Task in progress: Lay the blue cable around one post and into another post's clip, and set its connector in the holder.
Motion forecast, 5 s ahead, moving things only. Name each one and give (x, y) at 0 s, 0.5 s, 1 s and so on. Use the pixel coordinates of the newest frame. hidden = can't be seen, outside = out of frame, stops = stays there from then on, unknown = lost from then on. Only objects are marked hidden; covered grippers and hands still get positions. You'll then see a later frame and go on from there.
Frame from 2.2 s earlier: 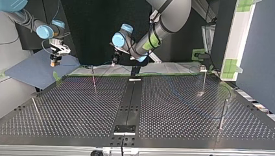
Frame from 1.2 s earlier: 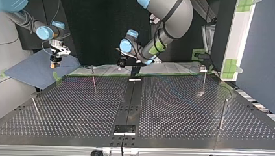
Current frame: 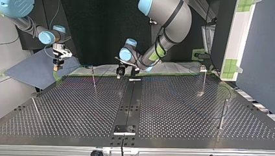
blue cable: (163, 85) (163, 87) (163, 88) (163, 88) (164, 87) (167, 81) (168, 80) stops
grey cable connector: (59, 68) (56, 72) (55, 75) (55, 76) (55, 78) (57, 78) (59, 78) stops
robot's left gripper: (118, 78) (119, 79) (120, 81) (121, 82) (119, 80) (114, 73) (103, 62) (99, 55) (103, 60) (105, 61) (106, 62)
robot's right gripper: (58, 68) (55, 72) (54, 75) (53, 77) (54, 77) (56, 77) (58, 77) (59, 77) stops

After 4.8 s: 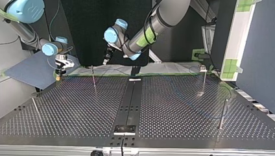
robot's left gripper: (105, 62) (106, 62) (109, 61) (111, 63) (112, 64) (115, 60) (120, 58) (128, 53) (135, 50) (145, 51) (153, 45)

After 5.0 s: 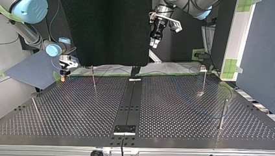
blue cable: (168, 76) (168, 76) (168, 75) (168, 75) (168, 75) (167, 78) (164, 81) (161, 84) (157, 87) (155, 88) (155, 88)
grey cable connector: (66, 78) (66, 78) (67, 78) (66, 79) (69, 80) (70, 81) (67, 84) (61, 86) (52, 86) (47, 87) (44, 87)
robot's left gripper: (153, 45) (158, 35) (160, 29) (158, 32) stops
robot's right gripper: (65, 78) (65, 78) (65, 78) (65, 78) (66, 78) (75, 80) (69, 83) (56, 87) (50, 85) (45, 89) (43, 87)

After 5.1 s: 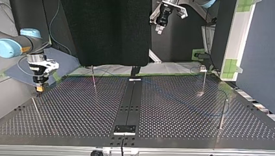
grey cable connector: (44, 87) (38, 88) (34, 88) (35, 87) (35, 89) (35, 90) (35, 91) stops
robot's right gripper: (42, 86) (36, 87) (31, 88) (33, 87) (35, 89) (34, 90) (33, 91) (34, 91) (35, 91) (35, 92) (36, 93)

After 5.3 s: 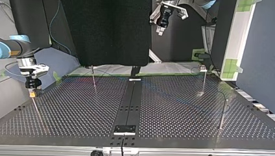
robot's right gripper: (36, 93) (36, 93) (36, 93) (36, 94) (36, 94) (34, 94) (32, 93) (28, 93) (25, 90) (22, 83) (29, 81)

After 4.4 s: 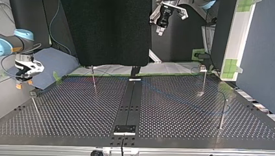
robot's left gripper: (159, 33) (158, 32) (158, 31) (159, 33) (161, 43) (164, 46) (167, 46) (170, 45) stops
robot's right gripper: (24, 84) (25, 82) (47, 74) (68, 73) (88, 71) (105, 64) (118, 58) (123, 54) (120, 54) stops

